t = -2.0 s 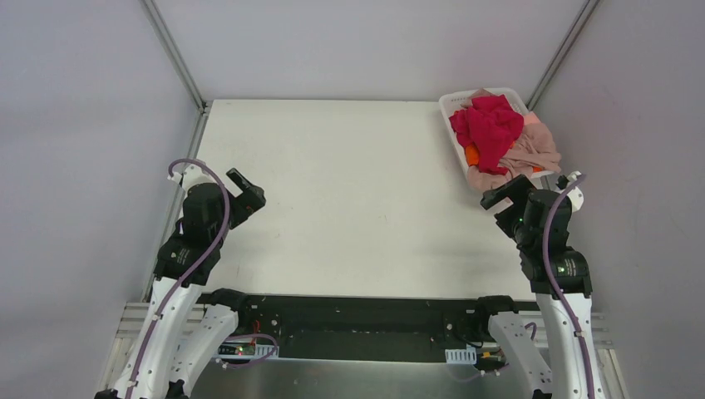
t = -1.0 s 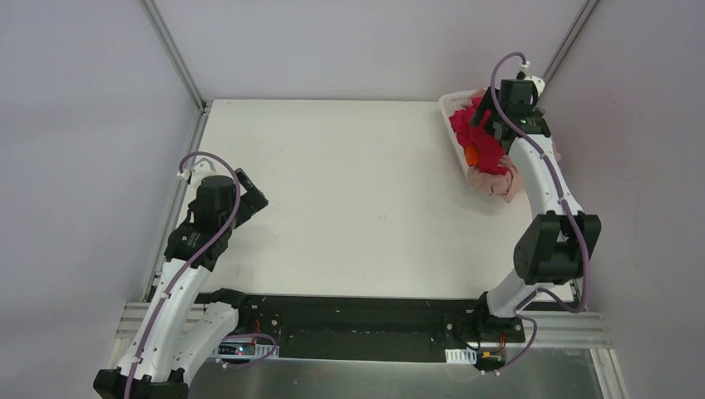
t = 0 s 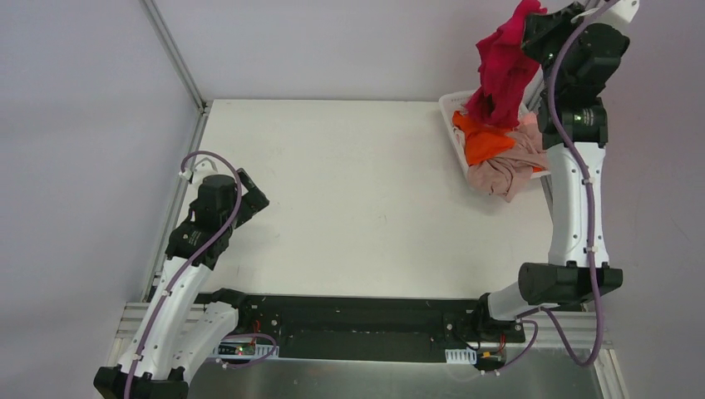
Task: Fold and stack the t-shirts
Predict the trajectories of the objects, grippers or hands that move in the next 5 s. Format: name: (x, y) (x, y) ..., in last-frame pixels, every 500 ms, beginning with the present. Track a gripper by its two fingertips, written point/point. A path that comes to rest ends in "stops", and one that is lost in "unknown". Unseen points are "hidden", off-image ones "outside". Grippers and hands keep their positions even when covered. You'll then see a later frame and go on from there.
crimson t-shirt: (507, 66) (428, 99) (335, 188) (365, 204) (368, 205) (368, 205) (363, 205) (353, 206) (350, 206) (354, 208) (331, 187)
robot's left gripper: (232, 213)/(261, 193) (235, 212)/(264, 193) (242, 217)/(269, 197) (258, 223)/(285, 205) (286, 222)/(309, 209) (316, 212)/(317, 211) (298, 211)/(298, 211) (279, 206)/(279, 206) (277, 209)/(278, 209) (270, 197)/(270, 197) (209, 129)/(209, 129)
robot's right gripper: (531, 16)/(532, 17) (449, 6)/(449, 6) (352, 152)/(353, 152) (411, 183)/(441, 195) (415, 214)/(445, 224) (422, 223)/(450, 237) (417, 233)/(442, 245) (418, 227)/(442, 239) (422, 224)/(439, 231) (436, 213)/(436, 213) (482, 144)/(482, 144)

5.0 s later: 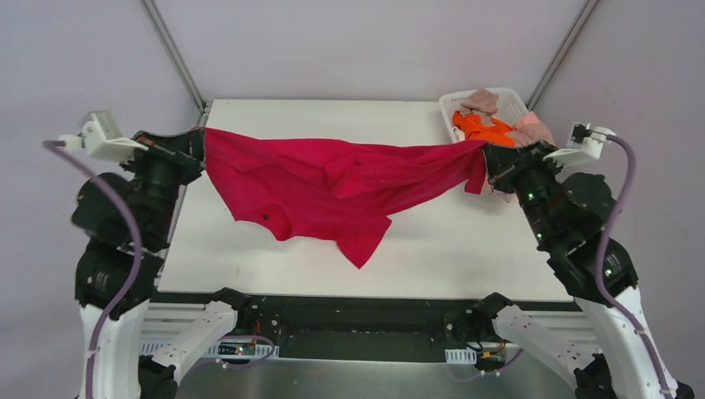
crimson t-shirt: (328, 185) (324, 220) (326, 219) (334, 210) (337, 207) (337, 206) (335, 203) (325, 193) stops
robot's left gripper: (200, 127)/(201, 127) (130, 127)/(131, 127) (226, 72)/(227, 72) (258, 117)/(287, 109) (287, 196)/(318, 187) (288, 225)/(316, 213) (270, 212)/(294, 194) (261, 185)/(283, 167) (254, 211)/(279, 190) (248, 272)/(270, 253) (258, 261)/(271, 250)
robot's right gripper: (485, 143)/(485, 143) (521, 169)/(521, 169) (482, 187)/(482, 187) (449, 179)/(476, 200) (424, 197)/(450, 213) (413, 205)/(439, 220) (422, 202)/(447, 218) (435, 212)/(460, 229) (439, 209)/(463, 228) (436, 214)/(461, 233) (435, 216)/(460, 235)

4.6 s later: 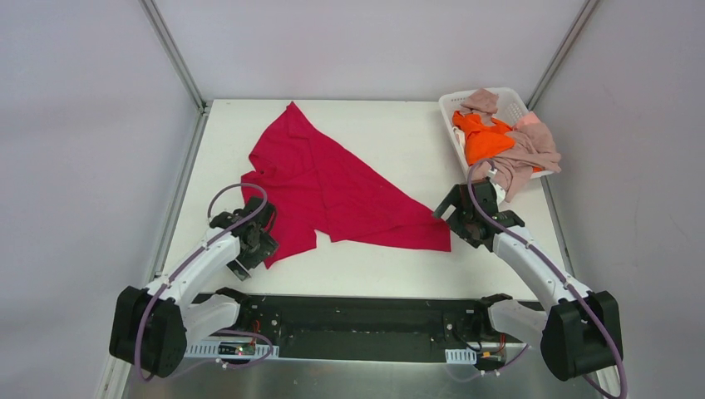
crimson t-shirt: (324, 193) (323, 193) (323, 194) (323, 194) (322, 194) (320, 187) (313, 176) (310, 187) (314, 195) (307, 200) (327, 212)
robot's left gripper: (247, 273)/(267, 255) (263, 255)/(269, 250) (265, 250)/(265, 250) (260, 251)/(261, 251) (260, 251)/(261, 251) (257, 245)/(258, 245) (215, 149)/(216, 149) (156, 104)/(156, 103) (156, 101)/(157, 101) (120, 122)/(120, 121) (175, 92)/(176, 91)
robot's right gripper: (436, 215)/(461, 234) (435, 216)/(461, 235) (428, 234)/(457, 249) (433, 238)/(459, 253) (436, 240)/(450, 248) (439, 239)/(439, 239) (456, 171)/(456, 171) (495, 141)/(495, 141) (488, 147)/(488, 147) (506, 161)/(506, 161) (492, 146)/(492, 146)

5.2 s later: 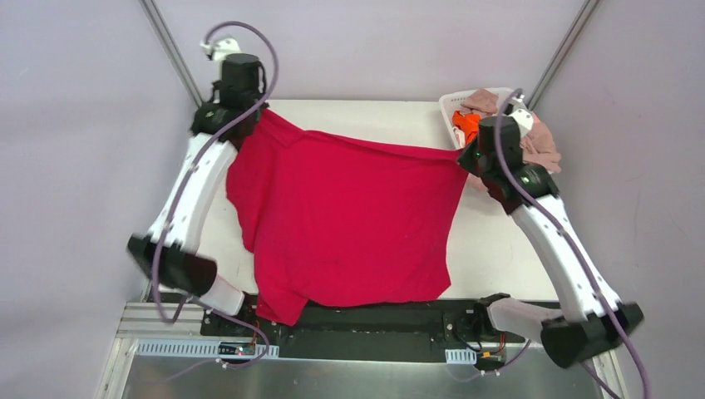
crimson t-shirt: (343, 217) (344, 195) (343, 190) (343, 190) (343, 190) (343, 190) (343, 190) (342, 191) (340, 192) (338, 196) (338, 205)
robot's left gripper: (244, 98)/(245, 98) (271, 114)/(272, 114) (274, 113)/(274, 113) (266, 105)/(291, 96) (269, 144)/(296, 130) (282, 232)/(309, 218) (273, 233)/(300, 218) (269, 232)/(296, 217) (264, 233)/(292, 219) (262, 238)/(290, 223) (250, 256)/(278, 239)
robot's right gripper: (465, 152)/(465, 152) (441, 146)/(441, 146) (437, 121)/(437, 121) (420, 103)/(444, 114) (414, 158)/(442, 170) (449, 216)/(473, 235) (452, 223)/(459, 231) (453, 224)/(453, 224) (467, 227)/(490, 237) (410, 215)/(437, 228) (413, 241)/(440, 256)

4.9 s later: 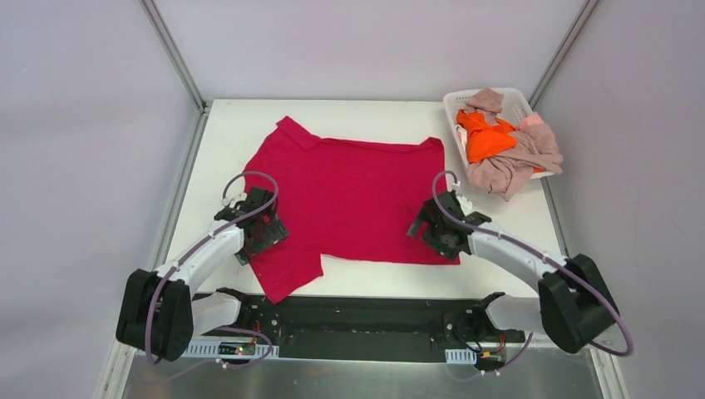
crimson t-shirt: (338, 205) (338, 208) (338, 208) (338, 208) (336, 205) (333, 202) (332, 207) (332, 224) (333, 235) stops
robot's left gripper: (251, 256)/(279, 239) (262, 189)/(290, 171) (292, 155)/(314, 139) (301, 144)/(320, 126) (305, 139)/(323, 120) (315, 130)/(330, 110) (294, 155)/(311, 134) (277, 193)/(297, 173) (285, 176)/(306, 157) (291, 154)/(311, 136) (299, 131)/(321, 117)
robot's right gripper: (411, 236)/(438, 251) (410, 194)/(438, 210) (371, 191)/(396, 202) (342, 198)/(366, 202) (341, 197)/(365, 201) (338, 195)/(362, 198) (339, 200)/(364, 202) (338, 237)/(365, 236) (370, 182)/(397, 190) stops

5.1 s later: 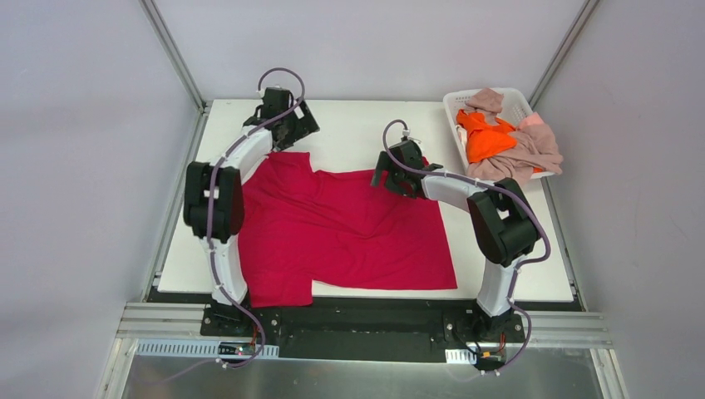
crimson t-shirt: (334, 230) (334, 230) (334, 229) (334, 229) (334, 229) (334, 228) (334, 222) (334, 212) (328, 198) stops
robot's left gripper: (292, 142)/(317, 128) (284, 167)/(309, 153) (286, 145)/(309, 132) (282, 139)/(307, 127) (277, 160)/(303, 147) (275, 172)/(299, 158) (273, 171)/(297, 157) (269, 152)/(290, 136) (275, 128)/(294, 112) (274, 125)/(293, 108) (239, 130)/(265, 108)
robot's right gripper: (374, 183)/(400, 191) (374, 183)/(399, 191) (374, 183)/(399, 191) (378, 185)/(405, 193) (389, 155)/(415, 165) (384, 158)/(409, 167) (390, 138)/(413, 151) (408, 134)/(428, 151) (411, 130)/(431, 146) (408, 121)/(431, 135) (398, 132)/(427, 144)

